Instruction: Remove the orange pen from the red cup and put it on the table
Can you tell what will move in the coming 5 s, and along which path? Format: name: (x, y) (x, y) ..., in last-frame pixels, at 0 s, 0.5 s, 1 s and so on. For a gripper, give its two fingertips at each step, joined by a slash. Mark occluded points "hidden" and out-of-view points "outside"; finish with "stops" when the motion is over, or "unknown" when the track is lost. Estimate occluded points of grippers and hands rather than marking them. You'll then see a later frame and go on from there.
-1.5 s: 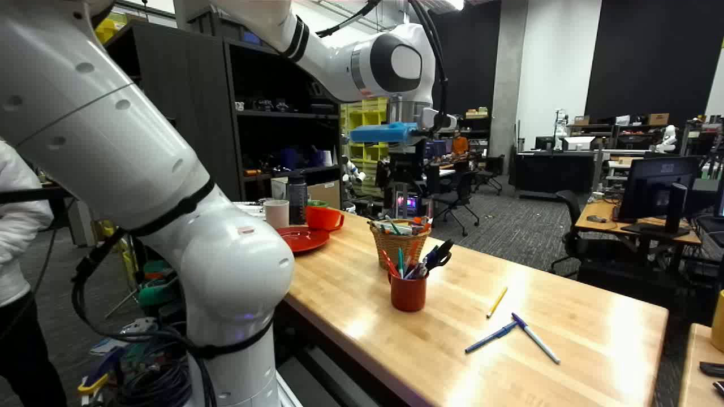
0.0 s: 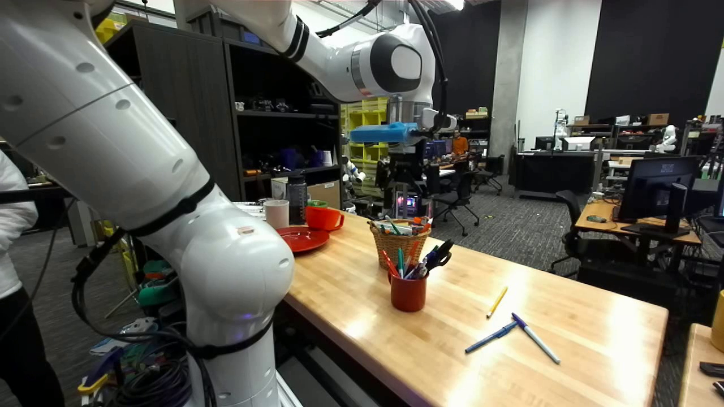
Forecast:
orange pen: (397, 277) (397, 277) (397, 277) (397, 277) (397, 277) (397, 277) (397, 277) (398, 277) (399, 278) (400, 278) (403, 263)
gripper: (420, 218)/(389, 211) (404, 222)/(375, 217) (387, 244)/(360, 240) (393, 247)/(365, 247) (393, 253)/(366, 253) (387, 255)/(369, 255) (380, 258)/(377, 258) (383, 259)/(374, 259) (391, 257)/(370, 256) (393, 264)/(384, 263) (396, 251)/(393, 251)

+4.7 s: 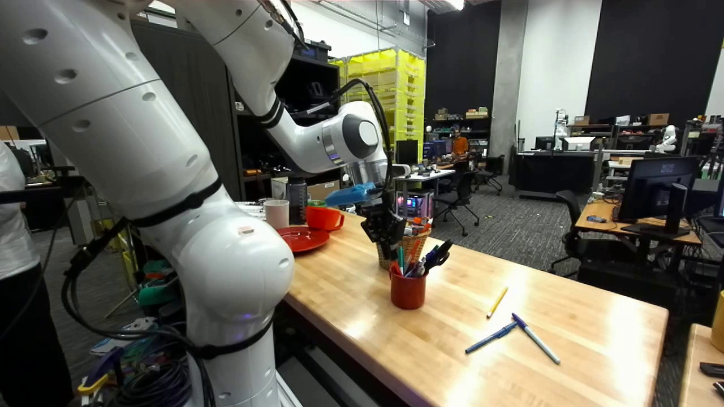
orange pen: (400, 278) (405, 250) (410, 222) (414, 220) (420, 224) (438, 243) (465, 266) (464, 281) (462, 297) (462, 312) (463, 321)
gripper: (394, 260)/(389, 260) (395, 239)/(392, 239) (402, 197)/(399, 198) (410, 188)/(407, 189) (412, 195)/(409, 196) (435, 214)/(431, 215) (467, 237)/(463, 237) (478, 261)/(474, 261) (471, 274)/(467, 274) (470, 274)/(462, 274) (481, 249)/(457, 249)

